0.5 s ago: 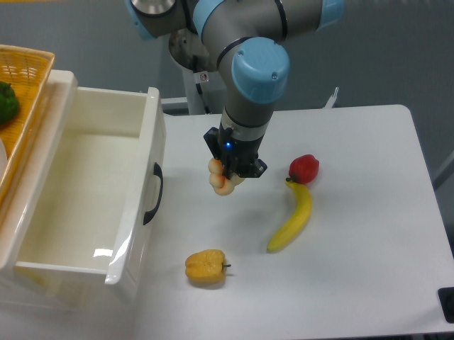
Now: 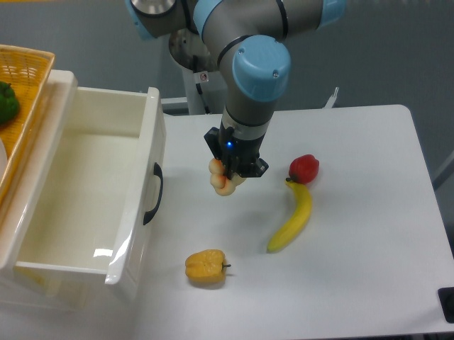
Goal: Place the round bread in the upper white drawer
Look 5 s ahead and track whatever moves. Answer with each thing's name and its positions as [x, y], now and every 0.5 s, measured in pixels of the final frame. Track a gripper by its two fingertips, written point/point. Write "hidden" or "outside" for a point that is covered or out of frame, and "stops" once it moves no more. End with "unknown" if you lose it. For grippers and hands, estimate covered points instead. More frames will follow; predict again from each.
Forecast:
round braided bread: [226, 176] [214, 169] [203, 162] [191, 154] [152, 145] [131, 149] [115, 157] [106, 168] [121, 191] [133, 208] [133, 208]
gripper: [230, 176]/[225, 172] [232, 173]/[227, 170] [219, 173]/[213, 170] [199, 155]/[192, 152] [163, 142]/[155, 139] [122, 145]/[114, 142] [106, 152]/[95, 146] [110, 159]/[79, 141] [106, 159]/[73, 139] [104, 158]/[71, 138] [150, 165]/[103, 141]

